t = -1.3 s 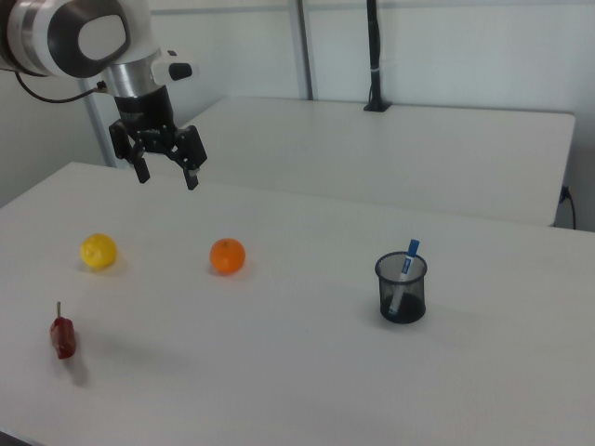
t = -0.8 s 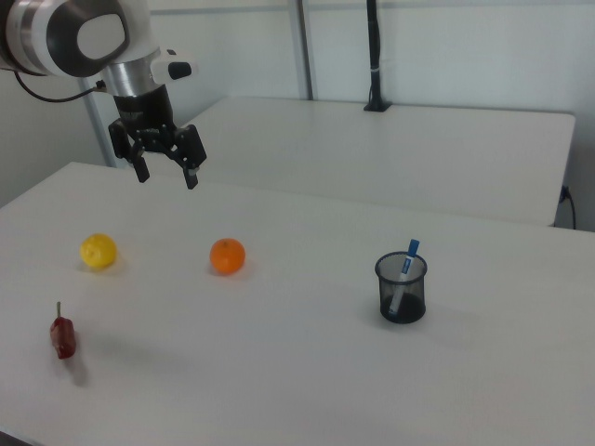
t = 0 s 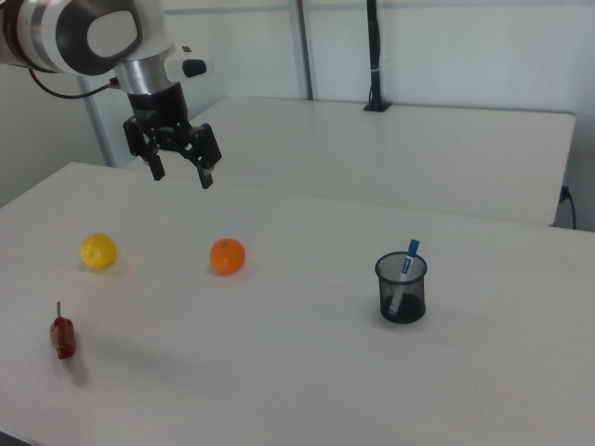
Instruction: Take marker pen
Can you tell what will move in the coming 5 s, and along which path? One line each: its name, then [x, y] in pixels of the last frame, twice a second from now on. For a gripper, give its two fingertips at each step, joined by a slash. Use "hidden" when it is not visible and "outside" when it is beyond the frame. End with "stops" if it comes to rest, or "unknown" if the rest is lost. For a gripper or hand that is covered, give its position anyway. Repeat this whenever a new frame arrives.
blue and white marker pen: [403, 277] [403, 277] [403, 277] [403, 277] [403, 277] [403, 277] [403, 277] [404, 277] [405, 278] [406, 270] [404, 251]
gripper: [206, 185]/[162, 178] [248, 165]/[205, 157] [319, 172]/[277, 162] [381, 194]/[340, 181] [408, 211]/[368, 197] [420, 229]/[384, 216] [427, 248]/[397, 237] [425, 253]/[405, 246] [425, 249]/[411, 245] [423, 249]/[416, 247] [441, 230]/[434, 228]

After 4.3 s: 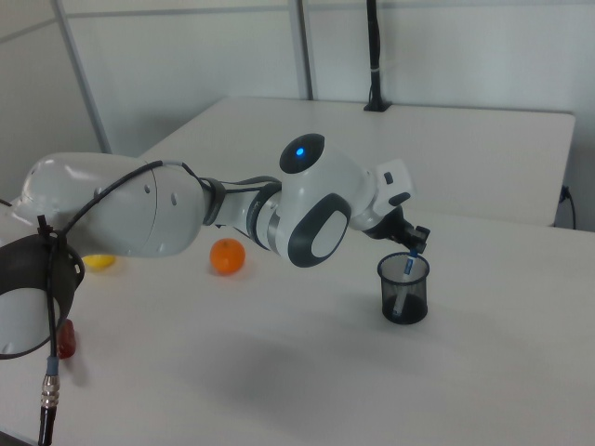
blue and white marker pen: [406, 279] [405, 260] [403, 241] [399, 222] [317, 239] [235, 256] [198, 271] [196, 287] [195, 302] [194, 306] [193, 306]
gripper: [422, 249]/[415, 247] [431, 245]/[424, 243] [449, 203]/[441, 201] [423, 184]/[415, 182] [328, 197]/[321, 195] [252, 219]/[245, 217] [211, 254]/[204, 252] [218, 273]/[212, 271] [214, 280]/[207, 277] [227, 277]/[194, 267] [225, 235]/[188, 224]

